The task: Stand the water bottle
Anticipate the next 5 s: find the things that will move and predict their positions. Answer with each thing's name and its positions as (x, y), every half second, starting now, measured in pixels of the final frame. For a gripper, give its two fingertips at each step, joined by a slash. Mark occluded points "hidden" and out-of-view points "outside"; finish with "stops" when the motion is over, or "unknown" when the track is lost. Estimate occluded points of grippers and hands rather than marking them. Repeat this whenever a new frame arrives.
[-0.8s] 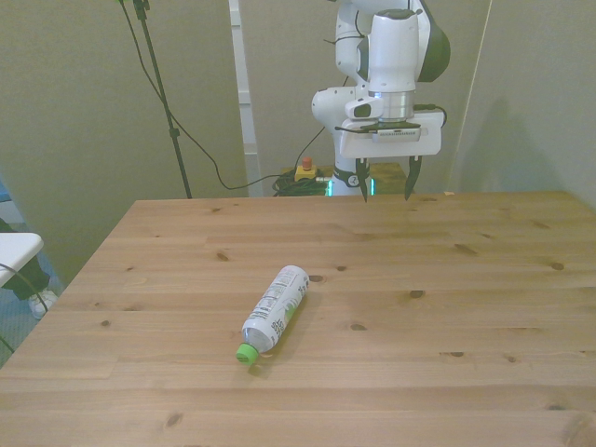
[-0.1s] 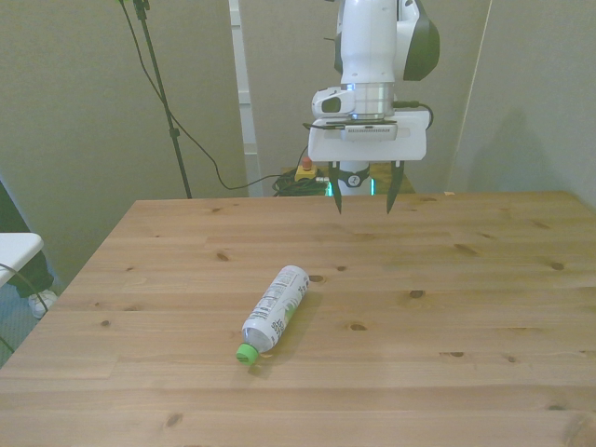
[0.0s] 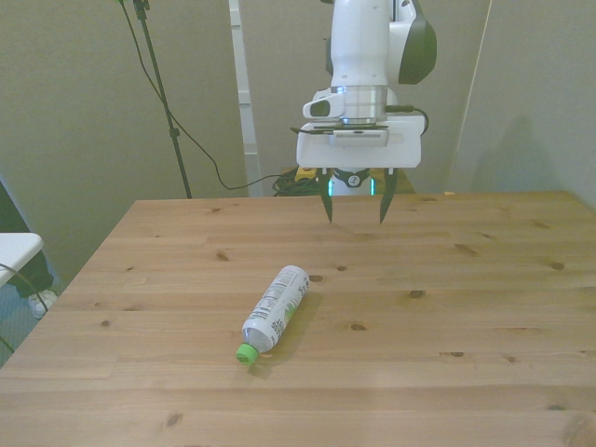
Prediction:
water bottle with green cap: (275, 310) (275, 310) (275, 310) (275, 310) (275, 310) (275, 310) (278, 309) (288, 302) (324, 286) (364, 285) (400, 296)
robot gripper: (331, 223)/(381, 223) (242, 277)/(298, 287) (225, 308)/(278, 322) (218, 333)/(267, 350) (223, 345)/(270, 365) (230, 353)/(268, 369) (239, 355)/(263, 365) (251, 344)/(274, 351) (294, 298)/(323, 302) (342, 278)/(374, 281) (388, 279)/(420, 284)

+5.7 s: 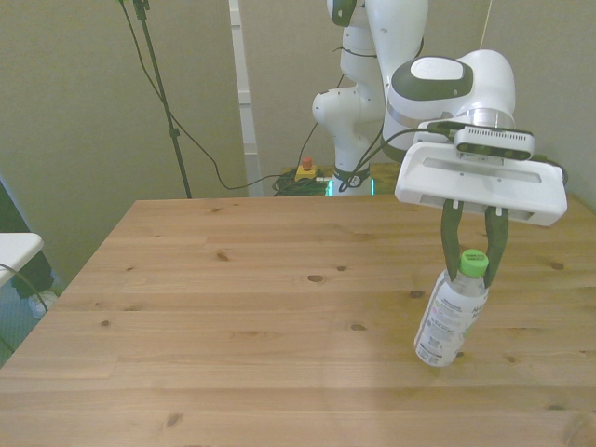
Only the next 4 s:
water bottle with green cap: (452, 312) (460, 330) (457, 332) (454, 332) stops
robot gripper: (453, 281)/(486, 289) (460, 296)/(495, 303) (457, 301)/(492, 306) (453, 300)/(486, 305) (430, 286)/(490, 295) (413, 192)/(482, 196) (401, 152)/(454, 158) (364, 122)/(411, 124) (359, 135)/(403, 137)

